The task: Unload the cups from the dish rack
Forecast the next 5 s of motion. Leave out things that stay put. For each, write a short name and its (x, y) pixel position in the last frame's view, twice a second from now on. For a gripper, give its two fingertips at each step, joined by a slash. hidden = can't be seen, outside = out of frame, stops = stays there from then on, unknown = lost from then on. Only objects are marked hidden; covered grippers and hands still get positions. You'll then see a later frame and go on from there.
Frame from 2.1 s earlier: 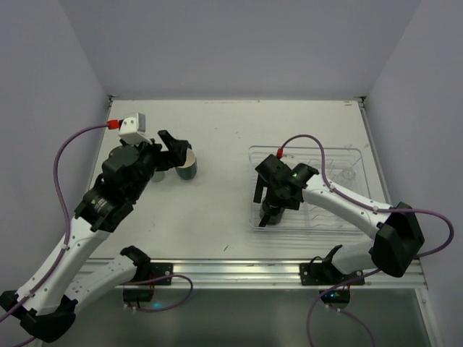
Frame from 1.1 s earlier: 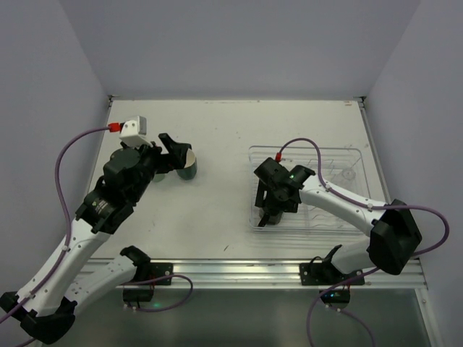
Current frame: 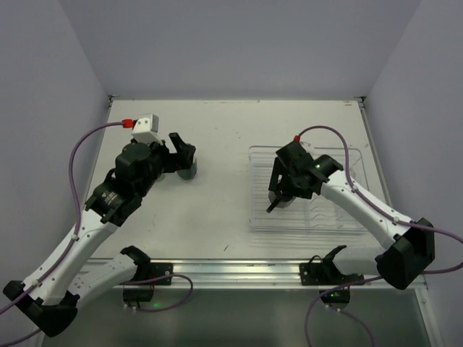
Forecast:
black mug with cream interior: (281, 197) (284, 185) (283, 177) (281, 170) (279, 165) (278, 161) (278, 162) (278, 162) (278, 161) (278, 160) (266, 159)
robot's left gripper: (169, 149)/(193, 147) (193, 155)/(214, 156) (219, 160)/(233, 164) (230, 178)/(237, 175) (247, 194)/(248, 185) (260, 192)/(260, 183) (277, 189)/(276, 180) (280, 185)/(279, 179) (281, 184)/(280, 180) (281, 182)/(280, 180) (275, 183)/(275, 182)
robot's right gripper: (273, 189)/(295, 194) (281, 177)/(300, 185) (282, 174)/(296, 182) (281, 168)/(293, 172) (281, 165)/(290, 166) (281, 164)/(289, 161) stops

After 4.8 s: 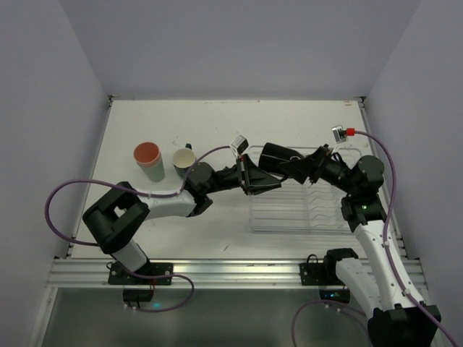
black mug with cream interior: (278, 160) (247, 156) (213, 161) (211, 160) (212, 162) stops
robot's left gripper: (281, 183)/(280, 181) (253, 174)/(253, 173) (214, 182)/(216, 182) (205, 179)/(208, 179) (209, 179)/(212, 179) (209, 183)/(212, 184) (212, 180)/(215, 180) (209, 179)/(214, 179) (201, 179)/(218, 181) (202, 175)/(222, 176) (201, 172)/(222, 173)
robot's right gripper: (279, 165)/(286, 161) (286, 160)/(300, 157) (291, 161)/(307, 161) (292, 163)/(309, 165) (295, 165)/(314, 168) (303, 162)/(324, 168) (308, 162)/(330, 170) (318, 162)/(341, 173) (330, 169)/(354, 185) (346, 169)/(365, 188) (340, 170)/(357, 186)

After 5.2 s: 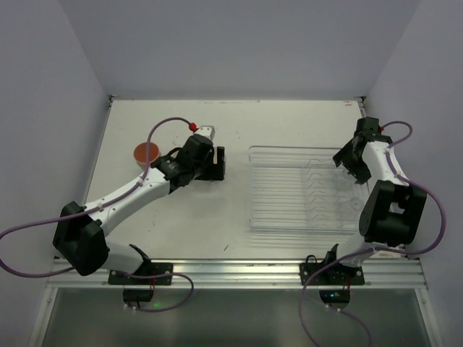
clear drinking glass: (347, 176) (348, 175) (338, 162) (309, 158) (288, 163) (271, 167) (248, 174) (218, 184) hidden (202, 203) (202, 203)
robot's left gripper: (202, 171)/(224, 172) (203, 172)/(225, 174) (216, 158)/(238, 162) (248, 161)/(260, 173) (263, 167)/(267, 179) (270, 170)/(271, 178) (265, 171)/(265, 172) (220, 191)/(221, 191) (201, 205)/(202, 205) (206, 208)/(209, 209) (202, 201)/(215, 205)
robot's right gripper: (339, 167)/(355, 182) (341, 169)/(351, 178) (350, 145)/(361, 155) (306, 154)/(313, 161) (291, 159)/(292, 164) (271, 161)/(272, 166) (273, 149)/(280, 158) (309, 159)/(333, 172) (317, 165)/(341, 178) (318, 167)/(342, 181) (319, 171)/(344, 185)

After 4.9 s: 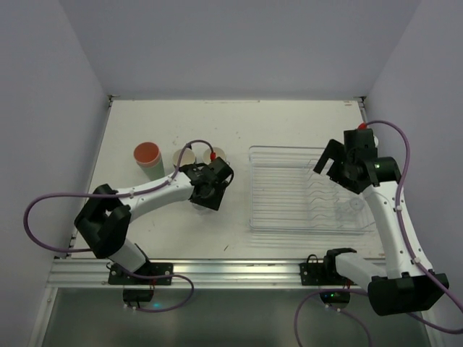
clear drinking glass: (353, 206) (353, 206) (353, 206) (353, 206) (353, 206) (353, 205) (338, 165) (308, 164) (285, 173) (273, 175) (256, 174)
robot's left gripper: (202, 203)/(214, 207) (211, 179)/(227, 183) (221, 182)/(238, 187) (229, 187)/(245, 193) (230, 188)/(246, 195) (231, 189)/(247, 195) (248, 176)/(264, 185) (267, 181)/(273, 198) (273, 180)/(278, 198) (276, 181)/(278, 190) (264, 184)/(264, 185)
robot's right gripper: (318, 170)/(343, 184) (339, 182)/(358, 204) (346, 204)/(361, 227) (352, 197)/(365, 220) (350, 197)/(360, 213) (352, 196)/(360, 208) (348, 155)/(357, 167) (302, 160)/(305, 166) (286, 168)/(286, 171) (276, 170)/(276, 174) (270, 166)/(276, 174)

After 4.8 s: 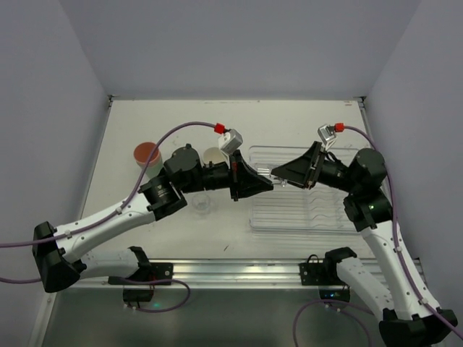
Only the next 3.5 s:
clear drinking glass: (271, 175) (233, 174) (220, 186) (218, 197) (218, 205) stops
robot's left gripper: (273, 184)/(273, 185) (232, 180)/(233, 181) (222, 191)/(223, 191) (223, 201)/(223, 201) (223, 208)/(223, 208) (219, 207)/(226, 210) (221, 195)/(235, 201) (211, 178)/(231, 185)
robot's right gripper: (272, 170)/(273, 175) (283, 161)/(301, 172) (290, 169)/(311, 179) (289, 177)/(311, 186) (288, 181)/(310, 191) (287, 182)/(309, 192) (286, 187)/(307, 196) (277, 195)/(295, 201)

